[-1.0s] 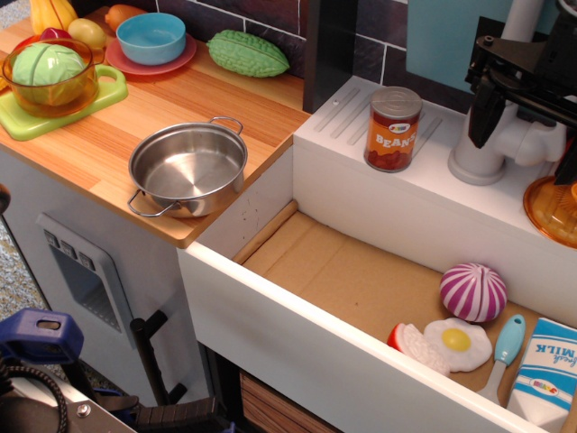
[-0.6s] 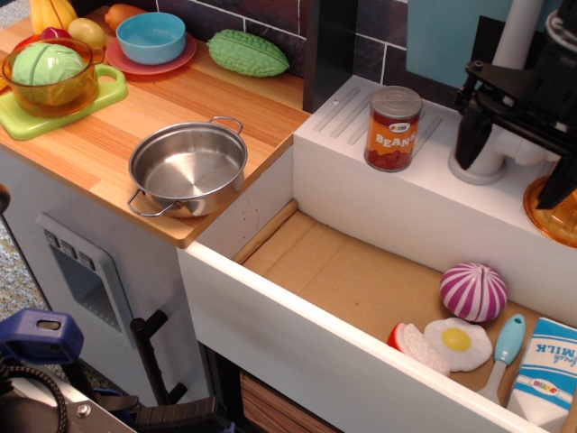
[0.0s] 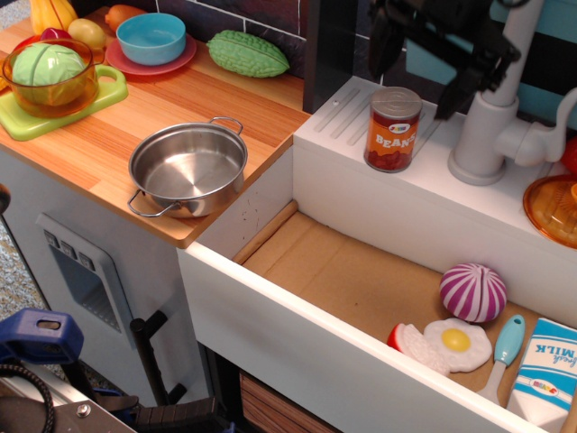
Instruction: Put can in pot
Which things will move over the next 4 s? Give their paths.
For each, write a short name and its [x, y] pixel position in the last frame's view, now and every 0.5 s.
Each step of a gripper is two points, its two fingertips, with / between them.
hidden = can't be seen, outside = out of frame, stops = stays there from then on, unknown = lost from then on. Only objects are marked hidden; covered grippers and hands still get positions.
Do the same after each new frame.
toy can of beans: [392, 129] [392, 129] [392, 129] [392, 129] [389, 126] [386, 124] [384, 118] [323, 92] [262, 66]
black robot gripper: [376, 78]/[440, 119] [356, 48]/[415, 87] [376, 52]/[433, 88] [375, 64]/[425, 102] [366, 78]/[411, 120] [356, 90]/[399, 130] [358, 96]/[398, 134] [302, 67]/[340, 107] [245, 38]/[283, 80]

